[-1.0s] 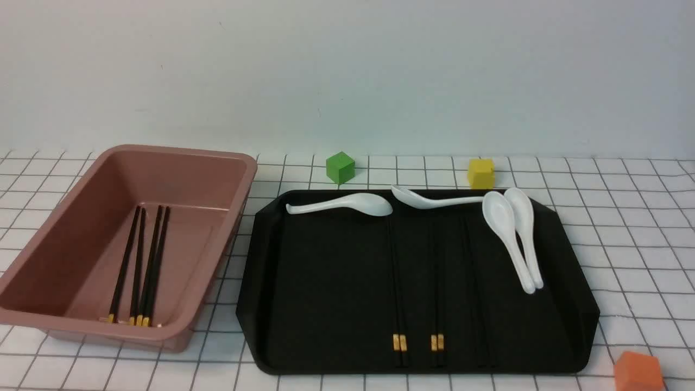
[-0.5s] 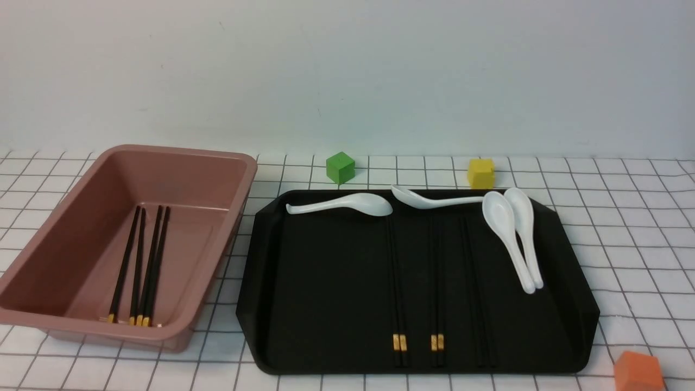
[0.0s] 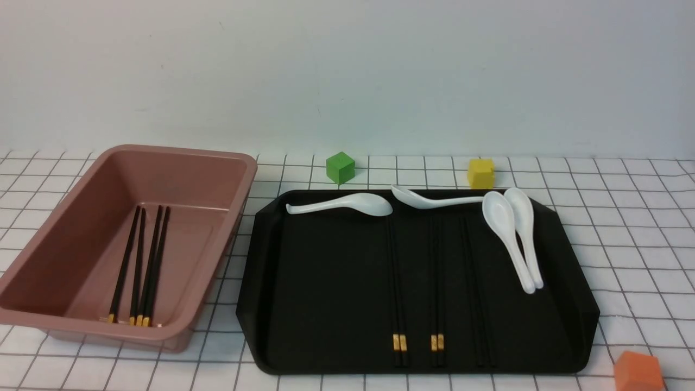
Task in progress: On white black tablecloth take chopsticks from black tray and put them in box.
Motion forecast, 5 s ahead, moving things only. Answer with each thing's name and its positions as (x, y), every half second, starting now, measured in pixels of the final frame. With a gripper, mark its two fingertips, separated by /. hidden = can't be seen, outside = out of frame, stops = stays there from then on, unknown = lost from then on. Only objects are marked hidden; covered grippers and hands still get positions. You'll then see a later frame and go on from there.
pair of black chopsticks with gold bands: (396, 290) (396, 290) (396, 290) (396, 290) (396, 290) (396, 290) (396, 290) (391, 290) (370, 288) (314, 238) (208, 184)
robot's left gripper: outside outside outside (59, 363)/(59, 363) outside (303, 346)/(315, 344) (382, 322)/(409, 316) (382, 326)/(406, 322) (363, 332)/(378, 331) (342, 271)/(355, 271) (150, 232)/(163, 231)

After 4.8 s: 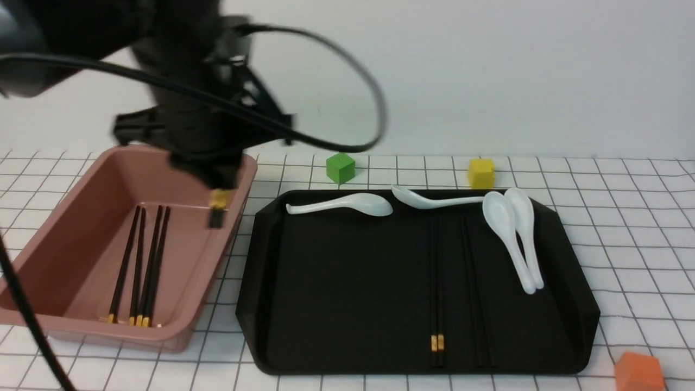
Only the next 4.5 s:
pair of black chopsticks with gold bands: (221, 161) (187, 220) (159, 267) stops
robot's left gripper: (217, 182)/(231, 182) (140, 267)/(154, 266) (125, 245)/(135, 245) (66, 314)/(66, 314) (7, 385)/(7, 385) outside outside outside outside outside

